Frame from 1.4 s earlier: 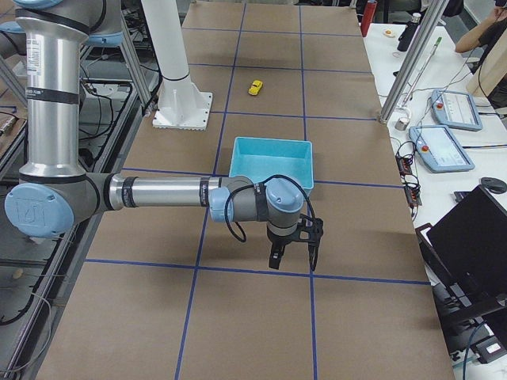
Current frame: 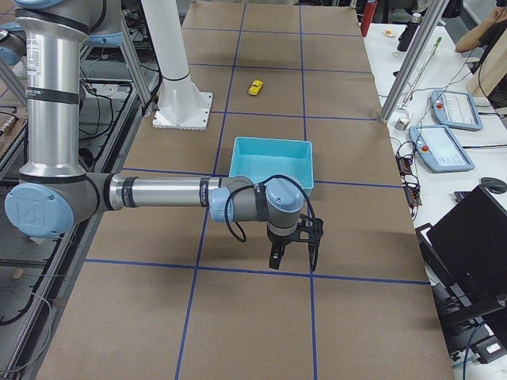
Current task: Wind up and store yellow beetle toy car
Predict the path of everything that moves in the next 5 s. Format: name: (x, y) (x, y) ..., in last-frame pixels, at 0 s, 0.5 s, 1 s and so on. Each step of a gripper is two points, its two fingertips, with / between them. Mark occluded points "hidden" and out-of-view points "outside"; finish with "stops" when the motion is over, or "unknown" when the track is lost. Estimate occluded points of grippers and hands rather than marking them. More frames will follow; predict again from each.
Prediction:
robot's left gripper: outside/(273, 0) outside/(277, 5) (286, 15)/(276, 20) (279, 42)/(265, 45) (264, 64)/(248, 65) (267, 72)/(251, 71) (271, 79)/(255, 77) (265, 87)/(250, 84) (261, 91)/(246, 88) stops

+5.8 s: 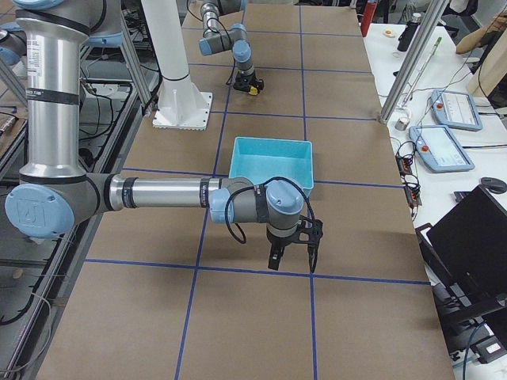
yellow beetle toy car: (254, 89) (254, 88) (254, 88) (255, 86) (264, 75) (273, 64) (271, 64) (269, 64) stops
robot's left gripper: (259, 93)/(246, 91) (258, 94)/(246, 91) (258, 94)/(247, 92) (258, 93)/(250, 91) (271, 80)/(263, 80) (279, 68)/(270, 69) (275, 70)/(267, 70) stops

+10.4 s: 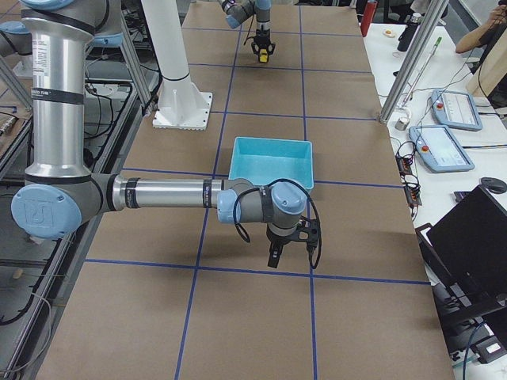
yellow beetle toy car: (263, 56) (262, 61) (261, 66) (251, 101) (243, 128) (242, 133) (240, 139) (238, 143) stops
robot's left gripper: (268, 63)/(260, 62) (267, 62)/(259, 61) (276, 55)/(262, 55) (283, 45)/(269, 47) (287, 31)/(275, 35) (284, 22)/(276, 29) (281, 11)/(278, 18) outside/(275, 3) outside outside outside
robot's right gripper: (278, 237)/(273, 263) (278, 237)/(273, 262) (278, 237)/(273, 262) (278, 237)/(273, 262) (278, 237)/(272, 262) (278, 237)/(272, 262) (279, 236)/(274, 261) (281, 231)/(277, 257) (278, 201)/(280, 225) (267, 152)/(276, 171) (260, 117)/(275, 132)

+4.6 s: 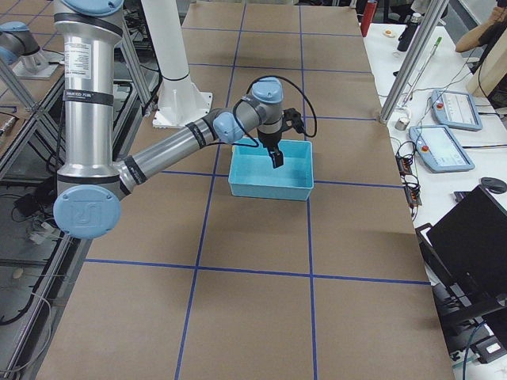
robot's right gripper: (266, 147)/(276, 166) (259, 115)/(274, 130) (246, 112)/(266, 119) (240, 114)/(259, 118) (231, 121)/(250, 124) (229, 126)/(247, 128) (228, 131)/(246, 133) (228, 134)/(246, 136) (228, 137)/(246, 138) (228, 139)/(246, 141) (230, 142)/(245, 143)

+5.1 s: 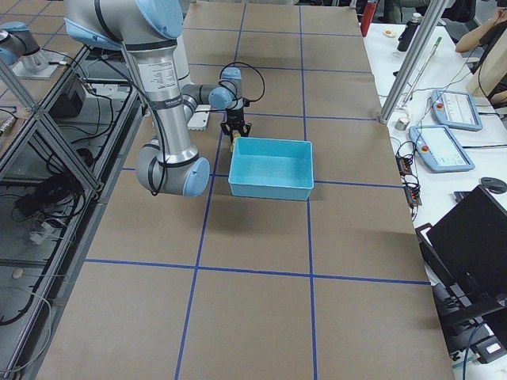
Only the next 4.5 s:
yellow beetle toy car: (237, 142) (239, 130) (252, 133) (268, 139) (273, 149) (270, 162) (269, 172) stops
robot's right gripper: (232, 142)/(244, 144) (236, 132)/(244, 133) (251, 112)/(261, 113) (268, 126)/(279, 126) (271, 158)/(282, 159) (267, 169)/(277, 170) (261, 169)/(275, 170) (263, 156)/(284, 158) (278, 142)/(299, 150) (293, 155)/(307, 173)

